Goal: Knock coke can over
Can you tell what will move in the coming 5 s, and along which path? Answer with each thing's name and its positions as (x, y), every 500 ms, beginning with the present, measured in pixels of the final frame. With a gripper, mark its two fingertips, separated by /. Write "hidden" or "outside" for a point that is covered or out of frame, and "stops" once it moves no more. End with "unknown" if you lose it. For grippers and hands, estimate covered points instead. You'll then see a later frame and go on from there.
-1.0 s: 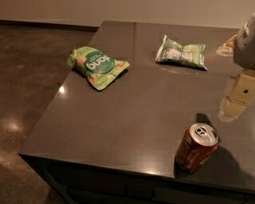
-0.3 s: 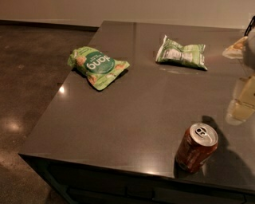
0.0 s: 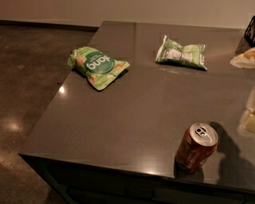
red coke can: (196, 148) (196, 148) (196, 148) (196, 148) (196, 148) (192, 143) (189, 132) (185, 117) (183, 107) (182, 104) (181, 101)
robot gripper: (231, 62)/(243, 133) (230, 80)/(246, 161) (220, 91)/(236, 175) (206, 100)/(219, 181) (194, 108)/(200, 175) (186, 117)/(188, 158) (180, 112)/(180, 142) (179, 98)/(177, 125) (177, 92)/(175, 114) (175, 91)/(174, 112) (174, 89)/(173, 109)

